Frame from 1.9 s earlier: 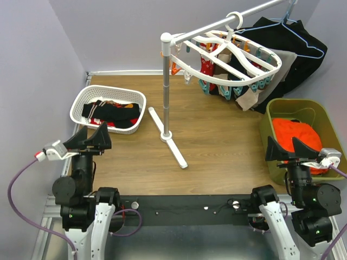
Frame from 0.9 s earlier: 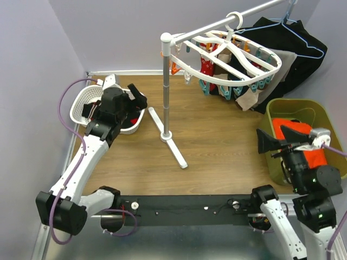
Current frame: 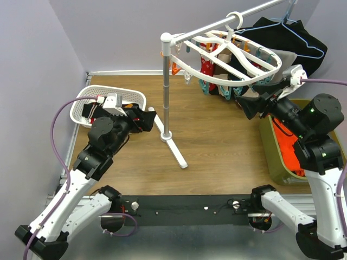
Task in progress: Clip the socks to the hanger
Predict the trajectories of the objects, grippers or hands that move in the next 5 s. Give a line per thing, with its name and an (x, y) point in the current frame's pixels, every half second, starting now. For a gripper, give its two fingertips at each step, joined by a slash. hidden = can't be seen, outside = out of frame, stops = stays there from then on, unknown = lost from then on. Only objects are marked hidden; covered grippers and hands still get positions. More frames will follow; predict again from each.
robot's left gripper: (138, 111)/(156, 111) (142, 112)/(159, 115) (144, 113)/(161, 116) (154, 115)/(170, 121) (179, 118)/(195, 127) (205, 109)/(221, 121) (217, 101)/(232, 115) (229, 89)/(243, 100) (235, 90)/(248, 100) (235, 87)/(244, 94) (238, 89)/(242, 92)
robot's right gripper: (237, 95)/(253, 84) (231, 94)/(244, 84) (230, 90)/(242, 81) (231, 86)/(238, 81) (234, 89)/(240, 85) (243, 96)/(254, 92) (245, 96)/(255, 92) (244, 98)/(254, 93) (244, 98)/(254, 94) (242, 99)/(252, 94) (240, 95)/(251, 91)

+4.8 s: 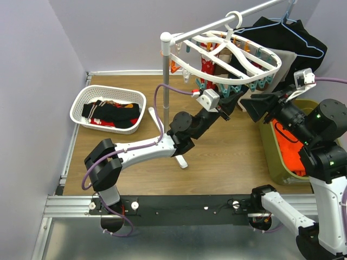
white oval clip hanger: (225, 57) (225, 58) (224, 57) (223, 56) (223, 56) (224, 55) (220, 53) stops
robot's left gripper: (238, 89)/(241, 91) (240, 90)/(243, 93) (240, 92)/(243, 95) (242, 91)/(245, 94) (242, 92)/(246, 95) (226, 102)/(239, 113) (196, 107)/(211, 113) (132, 104)/(147, 97) (92, 108)/(101, 98) (94, 109)/(97, 105) (94, 106)/(94, 106)
robot's right gripper: (241, 97)/(251, 93) (239, 91)/(250, 87) (236, 88)/(247, 84) (234, 86)/(244, 83) (237, 84)/(244, 81) (237, 84)/(242, 83) (238, 84)/(242, 84) (238, 84)/(242, 84) (237, 85)/(241, 85) stops

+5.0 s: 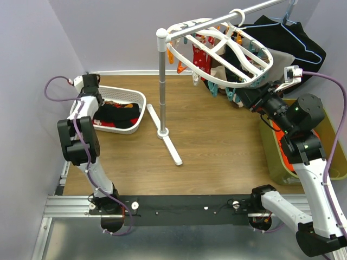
black sock with white stripes: (111, 112) (124, 112) (125, 115) (125, 114) (123, 113) (121, 110) (121, 97) (153, 108) (202, 136) (223, 127) (226, 124)
robot's left gripper: (94, 105)/(94, 105) (122, 113)/(122, 113) (119, 116)/(127, 113) (116, 117)/(124, 114) (118, 115)/(118, 115) (107, 95)/(107, 95) (104, 71)/(104, 71) (153, 93)/(153, 93) (207, 120)/(207, 120) (227, 110)/(227, 110) (231, 106)/(231, 106)

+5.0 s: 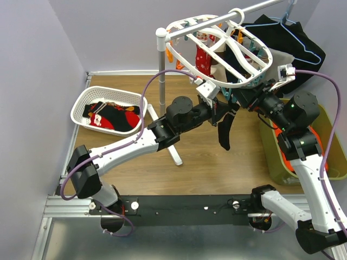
black sock with white stripes: (226, 124) (225, 122) (226, 122) (226, 119) (227, 119) (226, 110) (232, 112) (230, 109) (233, 114) (225, 105) (235, 115)
robot's left gripper: (231, 106)/(231, 106) (232, 105)/(232, 105) (232, 105)/(232, 105) (234, 101)/(234, 101) (235, 101)/(235, 101) (224, 102)/(235, 110) (173, 109)/(189, 112) (160, 106)/(175, 109) (199, 105)/(211, 115) (216, 99)/(228, 111) (222, 94)/(235, 106)
robot's right gripper: (233, 87)/(237, 86) (233, 88)/(237, 87) (234, 88)/(238, 87) (235, 88)/(239, 88) (234, 91)/(241, 89) (236, 95)/(250, 92) (241, 104)/(258, 98) (242, 106)/(259, 98) (239, 94)/(248, 90) (235, 87)/(244, 85) (236, 85)/(244, 83)

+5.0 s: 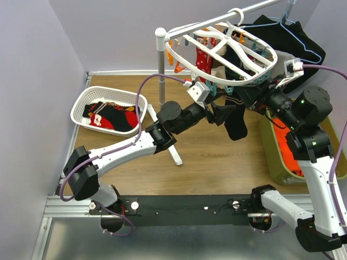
robot's left gripper: (223, 93)/(235, 106) (228, 89)/(238, 99) (233, 92)/(236, 96) (233, 92)/(236, 96) (233, 94)/(237, 98) (234, 98)/(238, 101) (234, 98)/(238, 101) (234, 98)/(239, 103) (231, 104)/(243, 117) (239, 108)/(249, 123) (231, 95)/(243, 107)
robot's right gripper: (236, 85)/(244, 83) (237, 86)/(244, 85) (239, 89)/(246, 87) (242, 94)/(250, 91) (241, 94)/(249, 92) (239, 92)/(247, 91) (238, 91)/(244, 91) (243, 89)/(245, 89) (245, 87)/(246, 87) stops

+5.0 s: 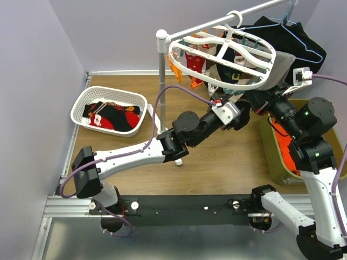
robot's left gripper: (232, 96)/(244, 109) (228, 88)/(240, 101) (236, 89)/(242, 96) (238, 91)/(241, 95) (239, 92)/(242, 95) (239, 93)/(242, 96) (232, 91)/(246, 105) (190, 116)/(205, 124) (118, 103)/(131, 97) (96, 101)/(106, 94) (96, 107)/(101, 104)
robot's right gripper: (246, 88)/(246, 88) (246, 88)/(246, 88) (245, 88)/(245, 88) (244, 91)/(251, 90) (238, 89)/(248, 87) (239, 86)/(245, 85) (242, 85)/(244, 84) (240, 87)/(242, 86) stops

